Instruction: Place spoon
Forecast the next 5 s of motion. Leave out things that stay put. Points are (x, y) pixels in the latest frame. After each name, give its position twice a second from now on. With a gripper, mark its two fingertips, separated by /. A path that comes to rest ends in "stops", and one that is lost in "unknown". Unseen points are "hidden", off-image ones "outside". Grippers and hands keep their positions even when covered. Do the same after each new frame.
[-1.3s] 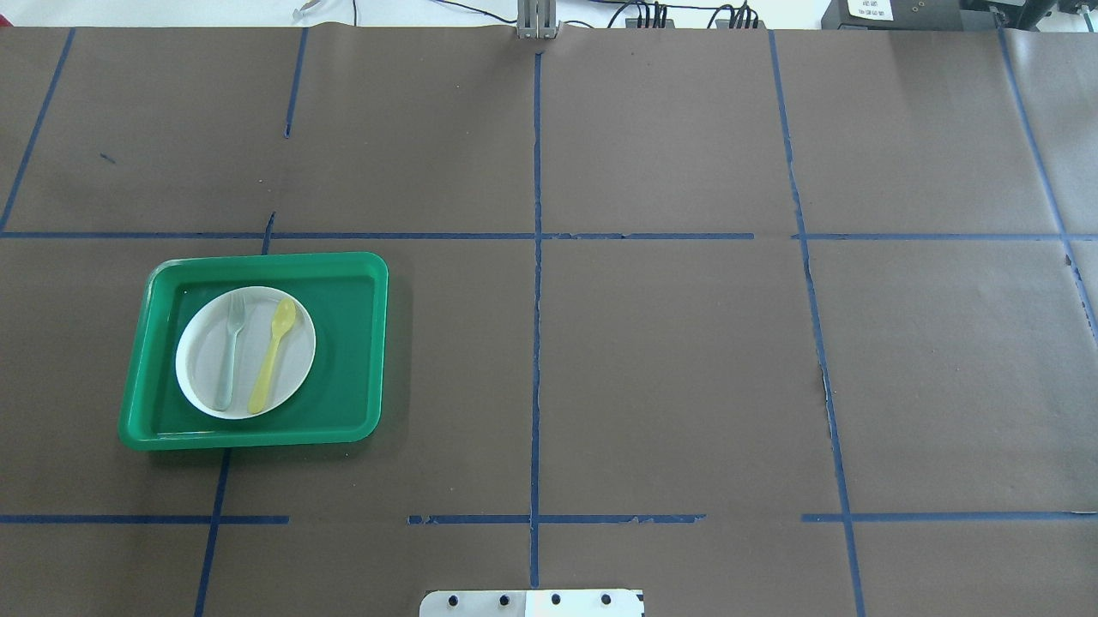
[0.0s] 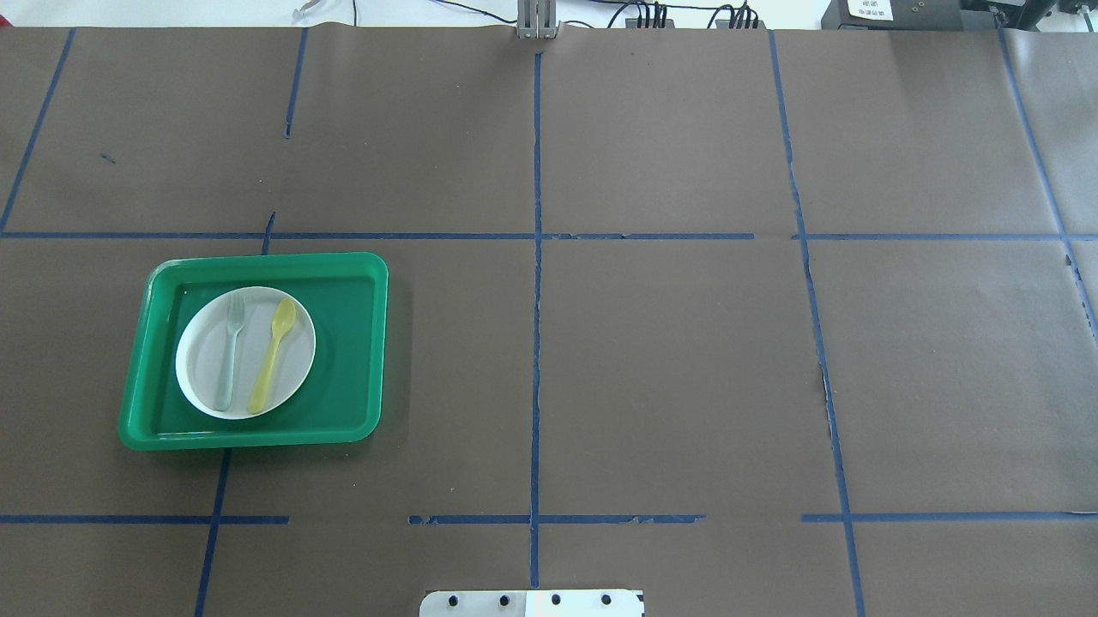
yellow plastic spoon: (273, 353) (273, 353) (273, 353) (273, 353) (273, 353) (273, 353) (273, 353) (268, 354) (284, 353) (310, 350) (337, 347)
black robot gripper: outside (99, 256)/(87, 256) (265, 295)/(253, 295) (289, 317)/(276, 317) (290, 330)/(275, 328) (288, 342)/(271, 339) (283, 343)/(273, 341) (278, 343)/(268, 341) (295, 338)/(284, 336) (324, 330)/(310, 329) (352, 322)/(337, 322)

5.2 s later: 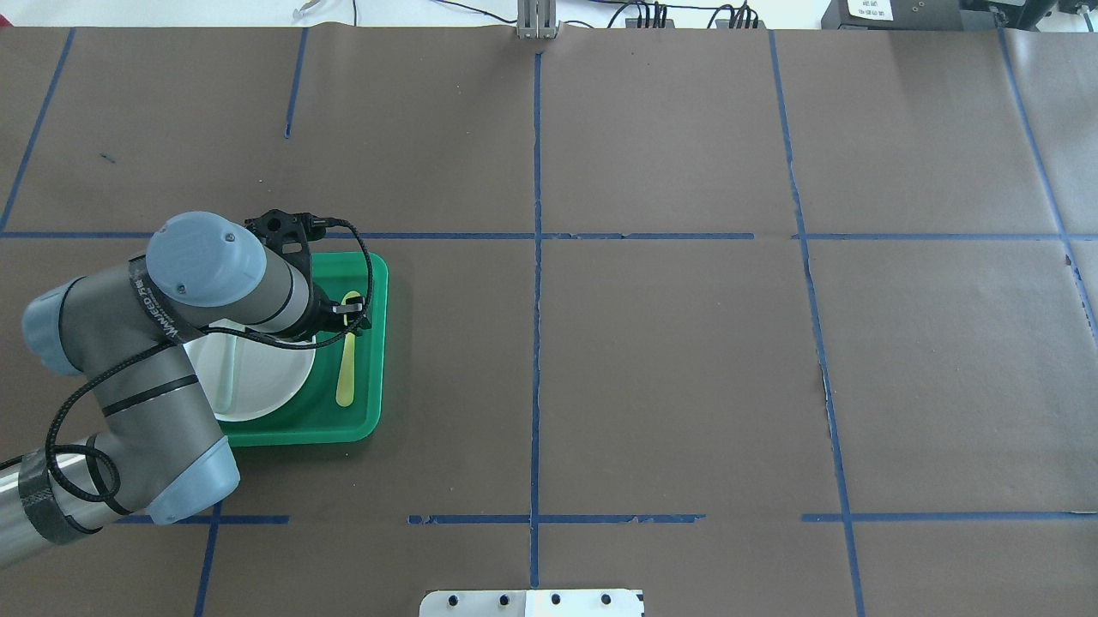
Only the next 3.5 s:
black robot gripper: (364, 319)/(348, 319) (297, 285)/(282, 285) outside outside outside outside outside outside

